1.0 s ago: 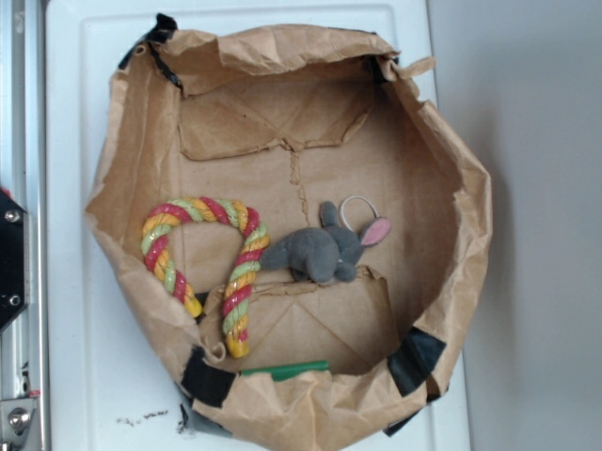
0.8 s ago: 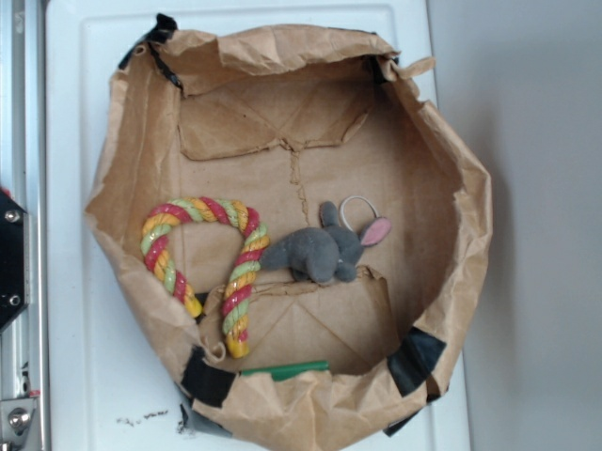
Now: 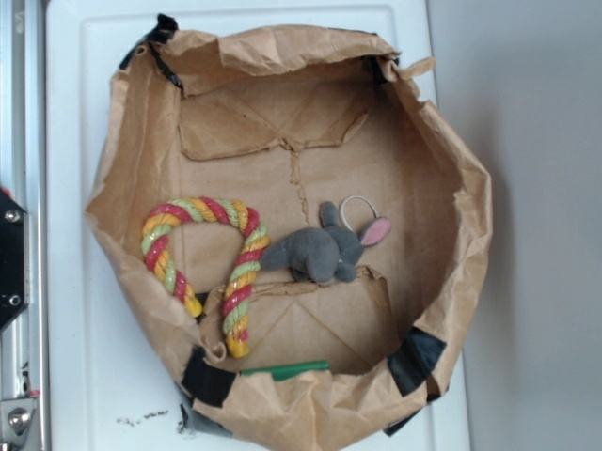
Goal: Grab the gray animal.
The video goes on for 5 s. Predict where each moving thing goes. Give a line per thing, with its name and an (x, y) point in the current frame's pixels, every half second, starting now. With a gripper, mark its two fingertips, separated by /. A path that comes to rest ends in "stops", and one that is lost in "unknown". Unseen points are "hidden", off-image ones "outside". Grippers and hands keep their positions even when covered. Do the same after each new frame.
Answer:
gray plush animal: (324, 248) (324, 248) (324, 248) (324, 248) hidden (324, 248) (324, 248) (328, 247) (352, 244) (349, 235) (305, 200)
black robot gripper: outside outside outside (152, 326)/(129, 411) (323, 193)/(306, 282) (328, 186)/(311, 276) (326, 189)/(309, 277) (322, 199)/(307, 278) (352, 214)/(340, 272) (348, 216)/(339, 256) (299, 178)/(291, 220)

